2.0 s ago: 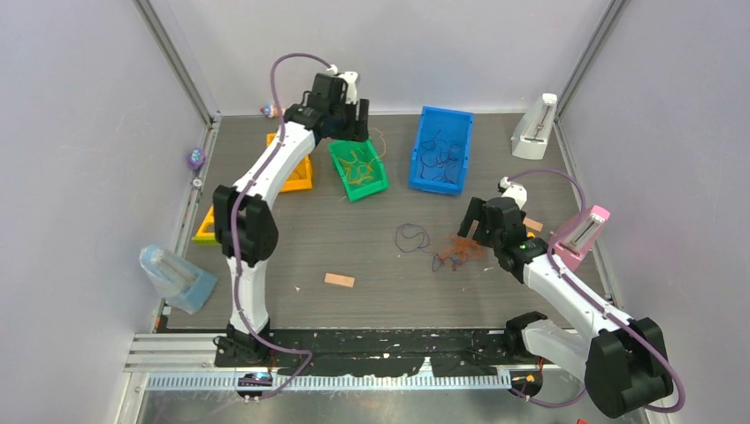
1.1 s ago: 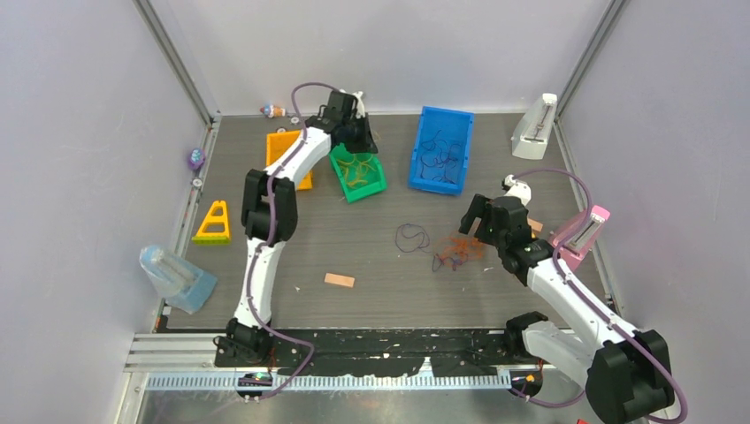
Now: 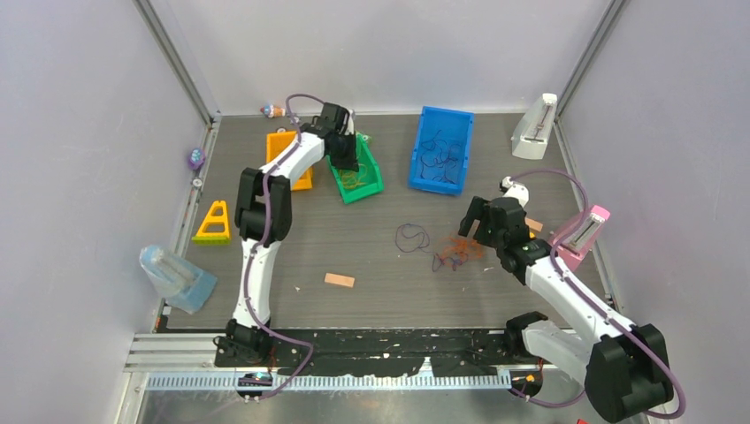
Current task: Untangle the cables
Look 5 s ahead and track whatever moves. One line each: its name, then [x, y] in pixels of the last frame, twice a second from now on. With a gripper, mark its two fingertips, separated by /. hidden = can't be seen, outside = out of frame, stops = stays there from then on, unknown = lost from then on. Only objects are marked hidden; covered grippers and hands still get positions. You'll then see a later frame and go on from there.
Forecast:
purple cable: [422, 244] [422, 244] [422, 244] [407, 247] [407, 247] [408, 249] [412, 248] [414, 245] [419, 237] [403, 225] [381, 229]
orange cable: [462, 249] [462, 249] [458, 244] [425, 245] [424, 245] [424, 244] [426, 241] [428, 239] [448, 235] [478, 234] [492, 243]
yellow cable: [464, 247] [464, 247] [462, 244] [430, 235] [429, 234] [428, 237] [429, 237] [431, 237] [452, 233] [484, 233] [498, 243]
robot's left gripper: [357, 169]/[358, 169] [355, 180]/[356, 180] [352, 175]/[364, 175] [358, 162]/[379, 167] [368, 216]/[386, 223] [383, 233]/[398, 244] [393, 241]/[402, 249] [391, 231]/[401, 238] [385, 230]/[386, 230] [306, 200]/[308, 200] [257, 207]/[257, 207]
robot's right gripper: [463, 223]/[492, 231] [466, 233]/[494, 242] [474, 236]/[478, 237] [433, 231]/[449, 233] [438, 229]/[468, 233] [416, 238]/[443, 239] [439, 235]/[441, 235] [441, 234]/[443, 235] [461, 231]/[462, 232] [505, 234]/[507, 235] [527, 250]/[528, 251]

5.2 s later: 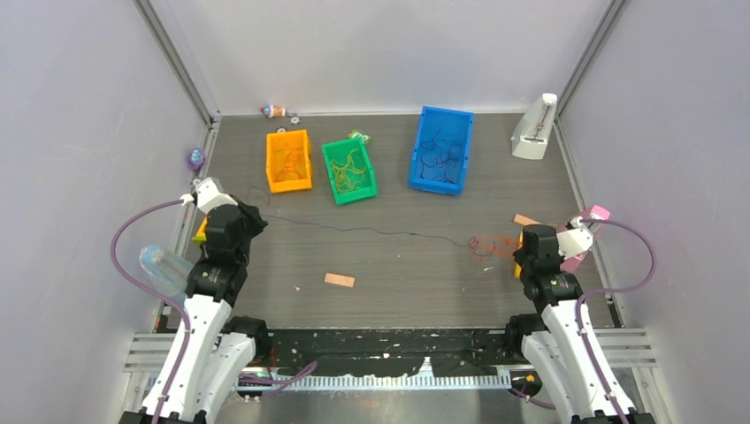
purple cable: [375, 231] [381, 218] [386, 203] [368, 169] [381, 182] [395, 187] [409, 200] [404, 209] [394, 218] [390, 223] [390, 225]
orange cable: [496, 246] [481, 248] [467, 249] [450, 239] [397, 196] [431, 220] [414, 231] [413, 233] [416, 233] [414, 230] [414, 224]
yellow cable: [502, 246] [487, 248] [472, 251] [451, 243] [376, 202] [422, 236] [422, 233] [426, 233] [432, 234] [430, 234] [424, 233]
robot's left gripper: [253, 207]/[254, 207] [301, 176]/[302, 176] [305, 143]/[306, 143] [302, 120]/[303, 120] [352, 178]/[353, 178] [369, 182]/[370, 182] [403, 196]/[404, 196] [407, 191]/[415, 199] [414, 200]/[424, 211] [423, 206]/[423, 206] [418, 197]/[418, 197]
robot's right gripper: [527, 250]/[528, 252] [461, 231]/[492, 237] [406, 224]/[433, 213] [406, 221]/[407, 221] [422, 153]/[423, 152] [413, 166]/[414, 166] [406, 188]/[407, 188] [407, 191]/[407, 191] [402, 188]/[403, 188] [405, 184]/[429, 184] [424, 227]/[448, 222]

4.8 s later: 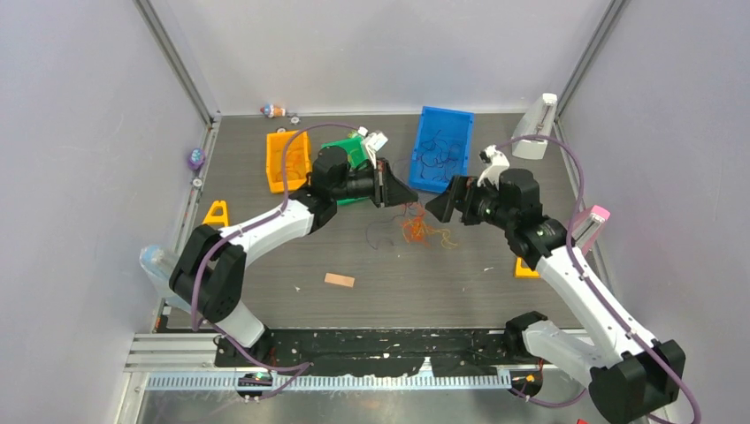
purple cable: [390, 225] [390, 226] [372, 215] [339, 169] [368, 183] [379, 182] [339, 165] [306, 159] [365, 127] [429, 88] [436, 133]
orange cable: [414, 226] [414, 220] [395, 210] [351, 181] [384, 208] [396, 211] [443, 225] [476, 254] [475, 243] [477, 230] [479, 224]
yellow cable: [429, 234] [416, 232] [400, 228] [352, 189] [386, 223] [395, 242] [430, 255] [455, 267] [455, 263] [457, 252] [460, 248]
robot's left gripper: [418, 197]/[418, 198] [417, 193]/[417, 194] [386, 170]/[387, 170] [364, 156]/[364, 156] [394, 176]/[394, 177] [401, 178]/[401, 178] [352, 149]/[352, 149] [318, 143]/[318, 143] [377, 132]/[377, 132] [442, 91]/[442, 90] [437, 112]/[445, 108]
robot's right gripper: [426, 206]/[453, 205] [408, 238]/[430, 228] [440, 225]/[441, 225] [419, 234]/[443, 226] [386, 226]/[406, 203] [383, 210]/[384, 208] [435, 216]/[436, 216] [476, 242]/[477, 243] [468, 229]/[469, 230] [469, 218]/[471, 218] [473, 214]/[475, 214]

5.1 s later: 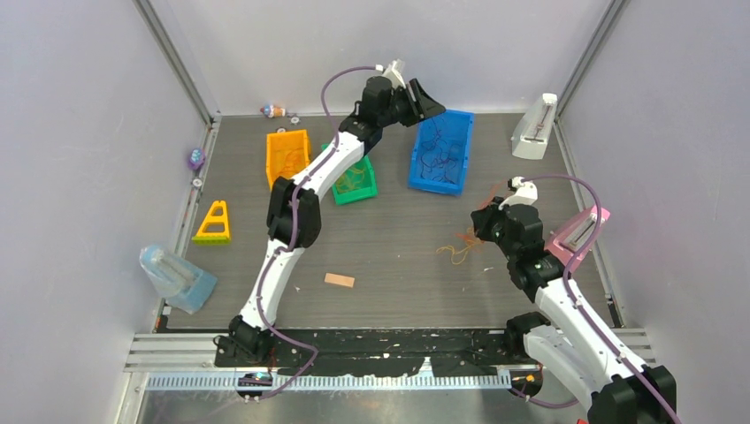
purple cable: [436, 138] [427, 146] [427, 146] [427, 146] [427, 146] [427, 146] [429, 146] [435, 146] [438, 151] stops
orange cable: [479, 224] [479, 224] [452, 228] [445, 228] stops
yellow cable: [461, 247] [461, 247] [446, 256] stops
robot's left gripper: [435, 113]/[446, 109] [426, 127]/[437, 125] [398, 128]/[417, 130] [332, 175]/[355, 177] [320, 187]/[343, 190] [319, 191]/[342, 194] [319, 191]/[342, 194] [321, 194]/[343, 198] [322, 201]/[343, 204] [323, 216]/[350, 220] [334, 229]/[361, 236]
robot's right gripper: [474, 214]/[475, 214] [475, 213]/[477, 213] [427, 221]/[435, 219] [395, 149]/[423, 135] [396, 137]/[412, 114] [410, 136]/[415, 127] [411, 128]/[412, 127] [435, 103]/[436, 102] [441, 135]/[442, 134] [435, 148]/[451, 141] [442, 199]/[468, 195]

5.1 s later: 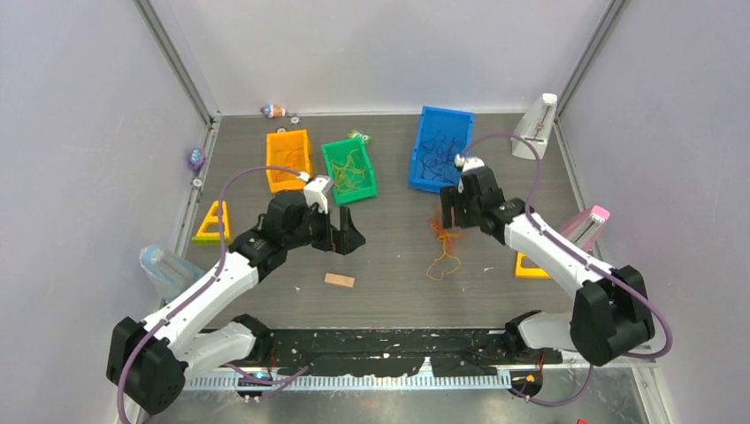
orange cable: [445, 228] [435, 234] [412, 247] [408, 245] [411, 242] [413, 237] [410, 225] [406, 229] [412, 243] [409, 244] [404, 245]
yellow cable: [443, 258] [429, 262] [400, 272] [393, 274] [392, 273] [391, 266] [393, 238] [407, 238] [400, 241] stops
robot's left gripper: [337, 231]/[364, 239] [351, 235]/[376, 245] [357, 239]/[381, 247] [376, 239]/[396, 243] [399, 235]/[403, 235] [366, 228]/[367, 228] [321, 206]/[322, 206] [267, 211]/[268, 211] [315, 208]/[338, 205] [361, 219]/[384, 227] [373, 227]/[396, 234]
robot's right gripper: [444, 217]/[469, 214] [428, 256]/[436, 255] [396, 256]/[414, 251] [419, 238]/[436, 236] [424, 235]/[425, 235] [466, 219]/[467, 219] [519, 210]/[520, 211] [555, 215]/[556, 216] [477, 205]/[505, 213] [429, 237]/[448, 235] [419, 240]/[439, 237]

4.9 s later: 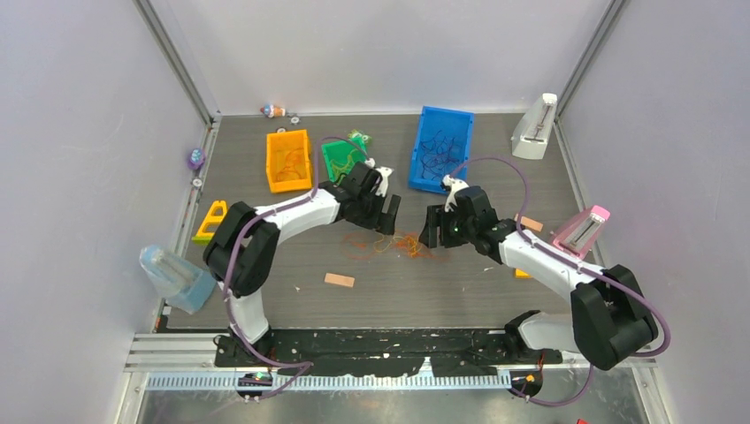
orange cable: [407, 245] [390, 248] [401, 244] [482, 229] [468, 226] [448, 227] [446, 227] [447, 225] [443, 230] [420, 234] [401, 242]
yellow cable: [400, 242] [394, 241] [401, 230] [478, 232] [453, 213] [430, 224] [430, 229] [430, 230] [405, 224] [373, 217] [362, 208]
robot's left gripper: [369, 224]/[394, 232] [386, 232]/[387, 233] [375, 216]/[375, 216] [278, 197]/[278, 197] [329, 216]/[336, 215] [366, 225]/[394, 227] [392, 222]/[416, 229] [403, 222]/[424, 235] [384, 207]/[385, 207] [327, 194]/[328, 194] [337, 178]/[338, 178]
robot's right gripper: [420, 239]/[439, 236] [409, 254]/[430, 251] [436, 245]/[437, 246] [516, 240]/[517, 241] [466, 234]/[467, 234] [450, 221]/[451, 221] [449, 217]/[450, 217] [448, 213]/[449, 213] [469, 213]/[470, 214] [480, 230]/[509, 242] [403, 252]/[429, 241]

